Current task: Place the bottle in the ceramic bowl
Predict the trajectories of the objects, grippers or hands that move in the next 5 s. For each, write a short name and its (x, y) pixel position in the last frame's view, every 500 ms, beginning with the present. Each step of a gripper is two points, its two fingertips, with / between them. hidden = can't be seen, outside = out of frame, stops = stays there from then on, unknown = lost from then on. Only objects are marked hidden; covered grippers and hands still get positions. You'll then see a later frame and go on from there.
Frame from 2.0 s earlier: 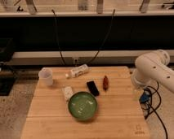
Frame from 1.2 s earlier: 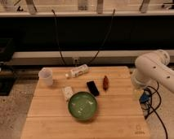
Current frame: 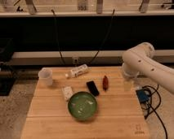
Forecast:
robot's right gripper: (123, 89)/(117, 71) (119, 85)/(112, 67) (112, 80)/(104, 63) (107, 76)/(99, 61) (103, 74)/(95, 59) (101, 72)/(92, 58) (99, 70)/(89, 58) (96, 71)/(86, 59) (95, 72)/(85, 61) (93, 74)/(83, 63) (91, 76)/(81, 65)

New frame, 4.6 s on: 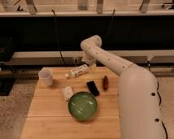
white plastic bottle: (78, 71) (78, 71) (78, 71) (78, 71) (78, 71) (77, 71) (77, 71) (77, 71) (77, 72) (77, 76) (76, 74)
robot's right gripper: (93, 74)/(83, 63) (91, 76)/(81, 66) (90, 78)/(80, 68) (89, 80)/(79, 70) (88, 80)/(79, 70) (88, 81)/(78, 71) (88, 80)/(78, 71) (89, 81)/(78, 71) (89, 81)/(78, 71) (86, 76)/(77, 65) (85, 75)/(76, 64)

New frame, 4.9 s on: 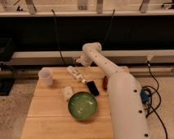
white plastic bottle: (76, 74) (76, 74) (76, 74) (76, 74) (76, 75) (76, 74) (75, 74) (76, 73) (78, 79) (82, 89) (89, 99)
robot's right gripper: (85, 75)/(77, 64) (84, 75)/(75, 65) (82, 75)/(70, 67) (81, 76)/(66, 72) (81, 76)/(66, 75) (78, 77)/(70, 77) (75, 75)/(73, 75) (76, 74)/(75, 74) (78, 80)/(76, 80) (82, 88)/(81, 88) (89, 96)/(87, 96)

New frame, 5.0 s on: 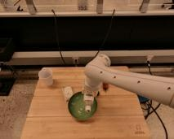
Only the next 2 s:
white plastic bottle: (89, 99) (92, 105) (89, 107) (88, 108) (87, 109)
robot's right gripper: (89, 96)/(87, 96) (91, 101)/(90, 101) (89, 103)/(87, 103) (86, 105)/(85, 105) (86, 106)/(83, 105)

